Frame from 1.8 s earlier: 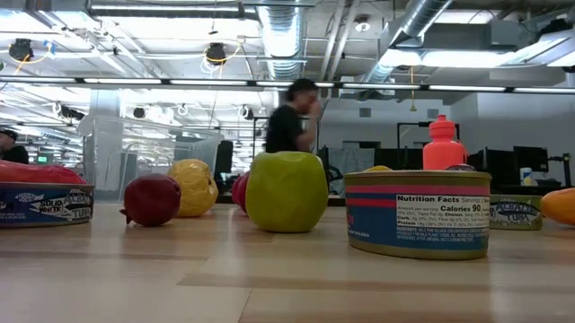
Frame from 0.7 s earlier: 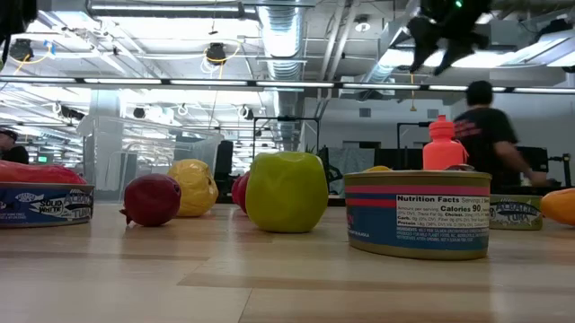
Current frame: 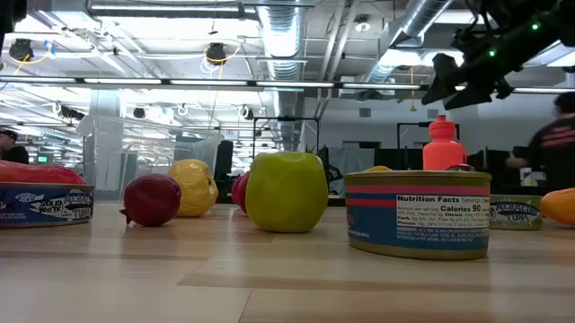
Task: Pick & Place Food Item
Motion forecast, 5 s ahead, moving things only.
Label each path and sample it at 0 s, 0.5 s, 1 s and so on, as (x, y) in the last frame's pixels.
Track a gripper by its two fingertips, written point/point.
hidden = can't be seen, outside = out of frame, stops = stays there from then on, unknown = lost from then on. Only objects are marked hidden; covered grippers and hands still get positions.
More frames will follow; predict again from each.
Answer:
red plastic bottle: (445, 167) (445, 167) (445, 167) (445, 167) (444, 166) (429, 153) (371, 104) (310, 64) (269, 48) (260, 45) (262, 49)
robot's right gripper: (424, 104)/(445, 108) (431, 116)/(454, 117) (430, 122)/(456, 122) (423, 133)/(452, 133) (425, 135)/(444, 136) (422, 129)/(437, 131) (375, 61)/(383, 71) (303, 10)/(309, 25) outside/(268, 11) outside/(262, 5) outside/(262, 5)

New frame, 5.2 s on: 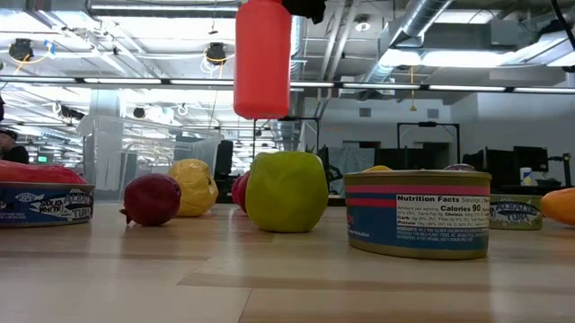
red plastic bottle: (263, 51) (261, 45) (262, 48) (262, 48) (266, 14) hidden hidden hidden hidden hidden hidden
robot's right gripper: outside/(262, 6) outside/(262, 3) outside/(262, 5) outside/(262, 6) outside outside outside (462, 33)/(462, 33) (460, 57)/(460, 57) stops

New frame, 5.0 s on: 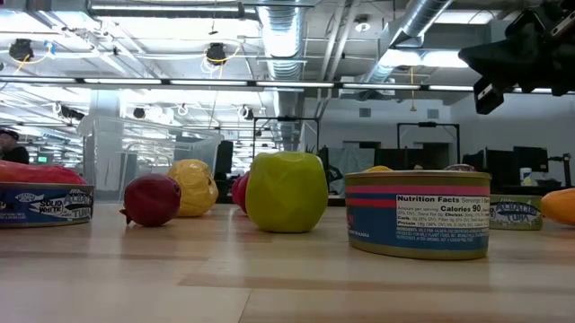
robot's left gripper: outside outside outside outside outside outside outside outside outside (126, 91)/(133, 77) (56, 130)/(68, 124)

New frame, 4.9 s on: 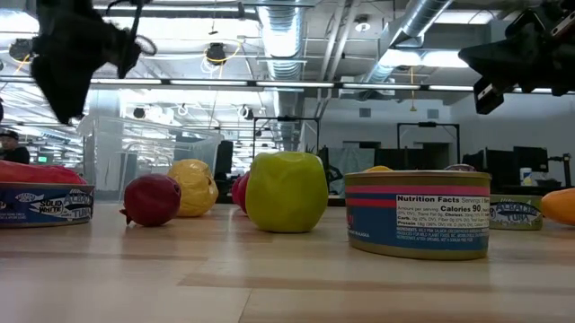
red-orange mango: (29, 184) (29, 184) (29, 184) (32, 180) (68, 127) (116, 57) hidden hidden (200, 24) (175, 95) (171, 129)
robot's left gripper: (64, 125)/(76, 117) (32, 151)/(50, 148) (17, 174)/(41, 173) (15, 189)/(36, 193) (40, 154)/(60, 144) outside outside outside (194, 19)/(208, 18) (165, 102)/(177, 105) (166, 132)/(174, 134)

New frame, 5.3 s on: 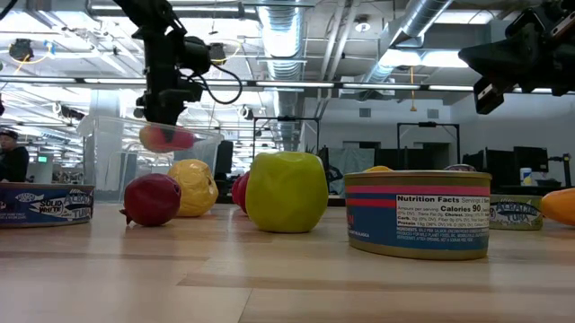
red-orange mango: (167, 138) (165, 180) (149, 187) (149, 187) (149, 187) (149, 187) hidden hidden (149, 187) stops
red-orange mango: hidden hidden hidden hidden hidden hidden (151, 191) (150, 188) (177, 142) (229, 48) hidden
robot's left gripper: (162, 140)/(170, 141) (163, 134)/(173, 133) (184, 79)/(190, 64) (195, 113)/(199, 105) (195, 158)/(195, 162) (193, 179)/(193, 188) (182, 196)/(183, 205) (178, 200)/(180, 206) (203, 151)/(214, 149) (250, 53)/(265, 30) outside
robot's right gripper: (460, 58)/(460, 58) (460, 58)/(460, 58) (460, 58)/(460, 58) (460, 58)/(460, 58) (460, 58)/(460, 58) (460, 58)/(460, 58) (460, 58)/(460, 58) (460, 58)/(460, 58) (460, 58)/(460, 58) (459, 59)/(459, 59) (458, 75)/(458, 75)

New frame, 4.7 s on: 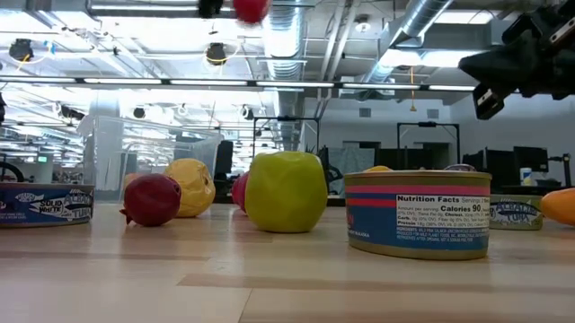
red-orange mango: (252, 4) hidden hidden hidden hidden hidden (214, 36) (170, 101) (164, 146) (139, 186) (133, 188)
robot's left gripper: outside outside outside outside outside outside (196, 45)/(211, 37) (183, 97)/(199, 95) (189, 119)/(206, 119) (232, 81)/(249, 64) (230, 78)/(245, 56)
robot's right gripper: (459, 67)/(459, 67) (458, 76)/(458, 76) stops

